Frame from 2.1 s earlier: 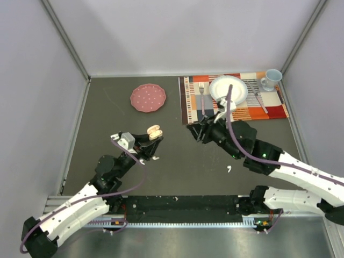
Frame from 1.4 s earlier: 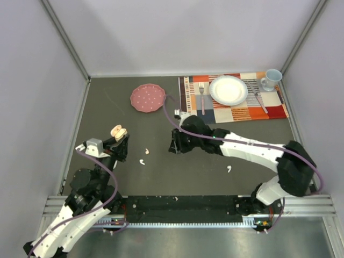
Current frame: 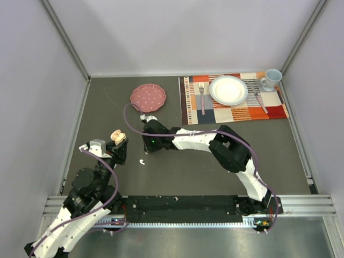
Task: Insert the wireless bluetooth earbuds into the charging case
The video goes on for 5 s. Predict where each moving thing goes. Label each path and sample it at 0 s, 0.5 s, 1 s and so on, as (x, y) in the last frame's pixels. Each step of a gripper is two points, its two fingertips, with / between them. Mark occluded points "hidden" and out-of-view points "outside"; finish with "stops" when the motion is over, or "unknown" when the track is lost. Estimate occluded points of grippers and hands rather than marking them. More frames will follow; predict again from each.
beige earbud: (147, 152) (147, 152) hidden hidden (193, 161) (192, 159) hidden hidden hidden (193, 156) (193, 156)
robot's right gripper: (146, 151)/(150, 149) (146, 152)/(149, 151) (155, 154)/(156, 154) (186, 164)/(188, 162) (191, 159)/(197, 153) (181, 155)/(189, 154) (182, 163)/(190, 163) (186, 161)/(194, 161) (190, 156)/(198, 156) (193, 154)/(198, 155) (195, 154)/(198, 154)

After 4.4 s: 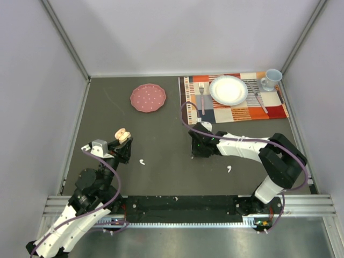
beige charging case: (123, 135) (123, 135) (123, 135) (123, 135) (125, 135) (136, 133) (155, 129) stops
beige earbud: (193, 156) (193, 156) (194, 155) (195, 155) (194, 153) (188, 137) (173, 124) (163, 129) (157, 133) (155, 134) (154, 134)
robot's left gripper: (126, 136)/(131, 137) (127, 136)/(131, 137) (126, 135)/(131, 136) (127, 136)/(131, 137) (128, 136)/(132, 137) (139, 133)/(143, 135) (160, 130)/(163, 133) (162, 129)/(166, 133) stops
robot's right gripper: (193, 154)/(198, 155) (196, 154)/(199, 154) (194, 152)/(198, 152) (195, 152)/(199, 152) (196, 152)/(198, 152) (189, 131)/(191, 130) (176, 117)/(177, 116) (162, 130)/(164, 128) (157, 130)/(158, 128) (155, 129)/(156, 128) (154, 130)/(156, 128)

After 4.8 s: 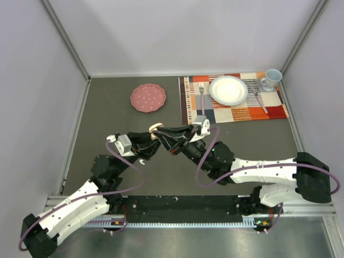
beige charging case: (156, 131) (157, 131) (156, 130) (155, 130) (153, 130) (157, 135) (164, 142) (169, 146) (171, 143) (179, 137) (191, 137)
beige earbud: (154, 134) (154, 134) (154, 134) (153, 133) (152, 133) (157, 137) (164, 144) (169, 148) hidden hidden hidden
robot's left gripper: (162, 131)/(166, 135) (162, 131)/(166, 135) (162, 131)/(165, 135) (161, 130)/(164, 135) (158, 130)/(162, 134) (161, 133)/(164, 138) (169, 143)/(172, 149) (173, 147)/(175, 152) (174, 147)/(176, 152) (180, 138)/(183, 140) (193, 140)/(196, 139)
robot's right gripper: (155, 130)/(156, 128) (154, 131)/(156, 129) (155, 132)/(157, 129) (152, 135)/(157, 129) (158, 130)/(164, 123) (165, 117)/(177, 110) (169, 122)/(180, 117) (166, 132)/(177, 128) (170, 137)/(181, 133) (198, 128)/(212, 129) (210, 129)/(224, 131)

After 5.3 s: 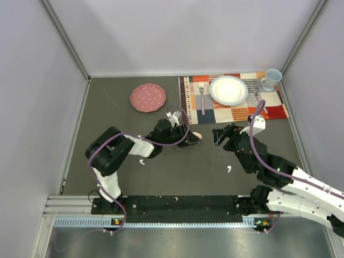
beige charging case: (196, 137) (195, 139) (194, 142) stops
robot's left gripper: (199, 141)/(201, 139) (199, 140)/(201, 138) (197, 144)/(199, 142) (192, 148)/(198, 142) (173, 150)/(182, 148) (117, 156)/(133, 148) (106, 156)/(122, 147) (109, 158)/(126, 150) (103, 166)/(118, 154) (108, 171)/(121, 159) (106, 168)/(115, 158)
robot's right gripper: (214, 129)/(228, 132) (215, 129)/(228, 132) (215, 129)/(229, 132) (215, 129)/(229, 132) (211, 131)/(226, 133) (208, 132)/(222, 134) (209, 132)/(223, 134) (210, 131)/(225, 132) stops

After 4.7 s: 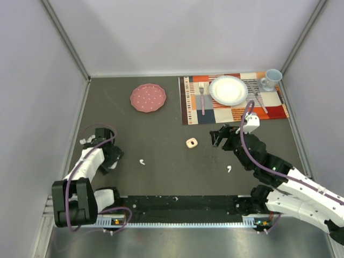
white charging case: (112, 163) (113, 163) (115, 160) (126, 152) (152, 155) (177, 157) (179, 164) (177, 164) stops
robot's left gripper: (107, 171)/(119, 158) (107, 167)/(115, 157) (110, 164)/(117, 155) (121, 154)/(129, 147) (153, 134)/(163, 132) (173, 153)/(183, 154) (173, 160)/(186, 163) (160, 143)/(177, 145) (132, 142)/(150, 138) (123, 147)/(141, 142) (122, 148)/(141, 143)
robot's right gripper: (212, 131)/(227, 131) (212, 131)/(227, 131) (212, 131)/(227, 131) (211, 131)/(227, 132) (214, 131)/(229, 133) (217, 131)/(233, 133) (216, 133)/(233, 133) (218, 132)/(238, 128) (192, 158)/(203, 146) (177, 162)/(186, 156) (170, 169)/(181, 165)

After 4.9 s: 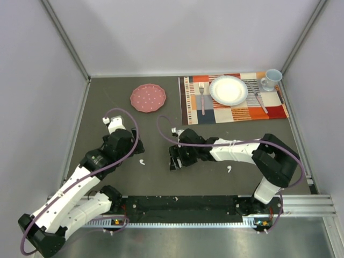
white charging case: (176, 163) (173, 165) (172, 166) (172, 166) (171, 166) (172, 164) (170, 152) (168, 146) (172, 148) stops
robot's left gripper: (122, 148)/(141, 143) (123, 148)/(141, 144) (122, 149)/(140, 144) (122, 150)/(140, 145) (121, 151)/(139, 146) (123, 151)/(141, 147) (144, 146)/(159, 146) (163, 140)/(172, 147) (169, 145)/(175, 151) (174, 149)/(177, 152) (173, 148)/(175, 150)
robot's right gripper: (171, 169)/(181, 165) (168, 169)/(178, 162) (177, 175)/(178, 159) (174, 174)/(171, 159) (174, 174)/(170, 161) (173, 169)/(171, 161) (171, 156)/(172, 147) (167, 152)/(170, 143) (172, 153)/(174, 144) stops

